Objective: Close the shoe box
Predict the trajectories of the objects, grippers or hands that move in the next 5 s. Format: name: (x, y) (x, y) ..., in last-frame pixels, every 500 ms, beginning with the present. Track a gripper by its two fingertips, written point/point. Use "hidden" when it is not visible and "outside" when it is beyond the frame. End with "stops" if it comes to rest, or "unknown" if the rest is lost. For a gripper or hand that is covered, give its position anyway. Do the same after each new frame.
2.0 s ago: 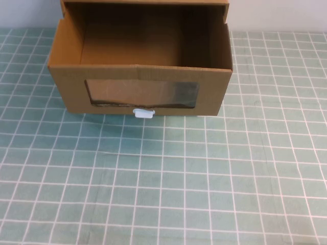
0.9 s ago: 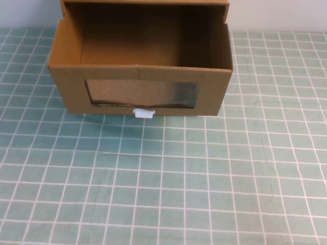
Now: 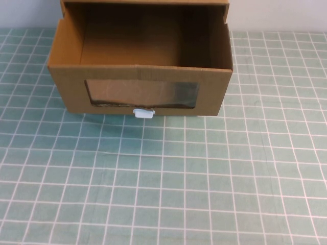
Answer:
brown cardboard shoe box drawer: (141, 61) (141, 61) (141, 61) (141, 61) (141, 61) (143, 60) (144, 56) (145, 47) (145, 45) (145, 45) (146, 38)
right gripper: outside outside outside outside (183, 116)/(185, 111) (152, 134)/(154, 130) (141, 118)/(143, 114) (146, 95)/(149, 91) (148, 99)/(151, 97) (148, 99)/(151, 96) (147, 80)/(150, 78)

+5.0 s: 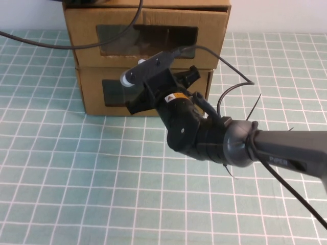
right gripper: (147, 80)/(150, 78) (145, 77)/(149, 75) (131, 42)/(134, 39) (202, 7)/(205, 3) (265, 19)/(269, 15) outside (211, 115)/(212, 105) (301, 97)/(303, 89) outside outside outside

